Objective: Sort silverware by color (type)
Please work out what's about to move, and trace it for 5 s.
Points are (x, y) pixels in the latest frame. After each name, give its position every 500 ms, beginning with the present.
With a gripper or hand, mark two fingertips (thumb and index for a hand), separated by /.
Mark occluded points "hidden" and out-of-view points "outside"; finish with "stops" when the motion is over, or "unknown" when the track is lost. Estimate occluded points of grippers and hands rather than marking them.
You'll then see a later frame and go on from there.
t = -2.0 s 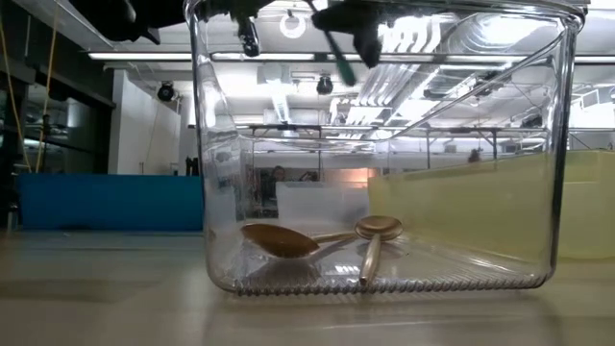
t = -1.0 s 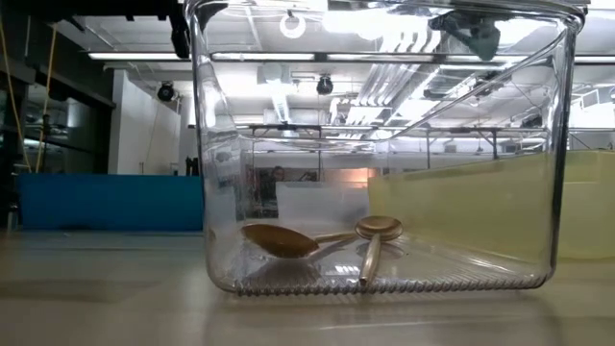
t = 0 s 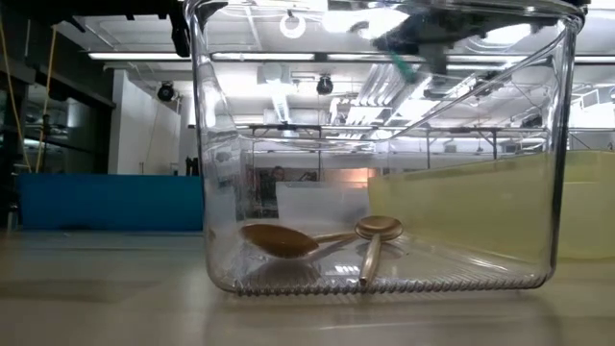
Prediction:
robot's left gripper: outside outside outside outside outside outside (233, 4)/outside outside stops
robot's right gripper: (377, 47)/(377, 47) (334, 132)/(334, 132) (330, 188)/(330, 188) (328, 187)/(332, 189) (350, 139)/(357, 145) (393, 28)/(393, 46) outside outside outside outside outside

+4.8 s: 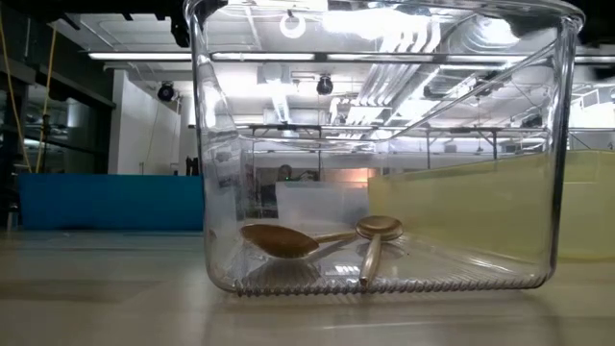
robot's right gripper: outside/(600, 15) outside outside outside outside outside outside outside outside outside outside

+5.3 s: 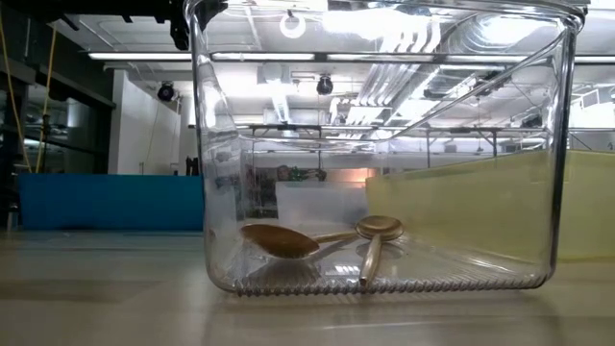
gold spoon: hidden hidden hidden hidden hidden hidden (344, 37) (344, 42) (344, 42) (344, 42) (359, 37)
robot's left gripper: (232, 2)/outside (232, 2)/outside (232, 4)/outside (232, 4)/outside (232, 4)/outside outside outside outside stops
robot's right gripper: outside outside outside outside outside (467, 11)/(467, 11) (342, 25)/(342, 26) (340, 30)/(340, 30) stops

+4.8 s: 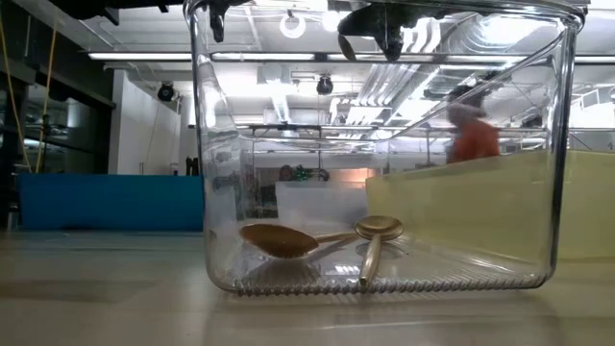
clear plastic container: (382, 146) (382, 146) (382, 146) (390, 144) (421, 158) (429, 161) stops
large gold spoon: (298, 240) (298, 240) (298, 240) (297, 236) (381, 245) (411, 248) stops
gold spoon: (376, 244) (376, 244) (376, 244) (375, 242) (412, 249) (432, 252) stops
gold spoon: (344, 42) (381, 30) (394, 47) (375, 91) (451, 211) (480, 241) stops
hand on the left: (428, 162)/(416, 165) (362, 163)/(350, 167) (302, 158)/(293, 163) outside (186, 160)/(177, 167) (156, 159)/(148, 167) (124, 152)/(119, 161) (106, 148)/(113, 160) (86, 145)/(96, 158) (63, 143)/(75, 156) (68, 143)/(77, 151)
robot's right gripper: (340, 30)/(340, 30) (340, 26)/(340, 26) (387, 21)/(387, 21) (355, 118)/(356, 119) (349, 98)/(363, 120) outside/(376, 23) (378, 23)/(378, 29) outside outside outside outside

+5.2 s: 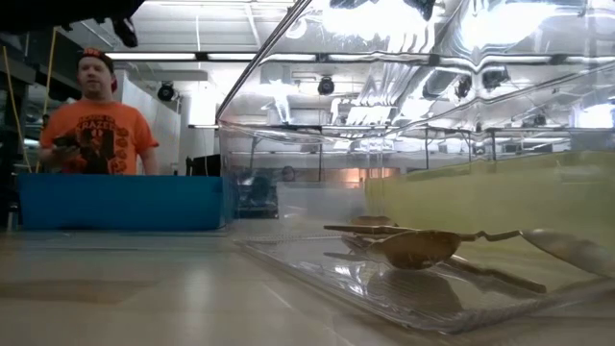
hand on the left: (69, 142)/(78, 149) (59, 142)/(69, 152) (63, 141)/(75, 153) (88, 139)/(102, 149) (122, 136)/(137, 145) (136, 141)/(149, 150) (148, 138)/(159, 147) (156, 139)/(167, 147) stops
robot's left gripper: outside outside (146, 4)/(146, 4) (153, 25)/(153, 25) (158, 56)/(158, 56) (159, 64)/(159, 64) (159, 65)/(159, 64) (159, 65)/(159, 65) (157, 64)/(157, 64) (155, 80)/(155, 79) (155, 81)/(155, 81)
robot's right gripper: outside outside outside outside outside outside (490, 17)/(490, 17) (480, 81)/(480, 81) (481, 84)/(481, 84) stops

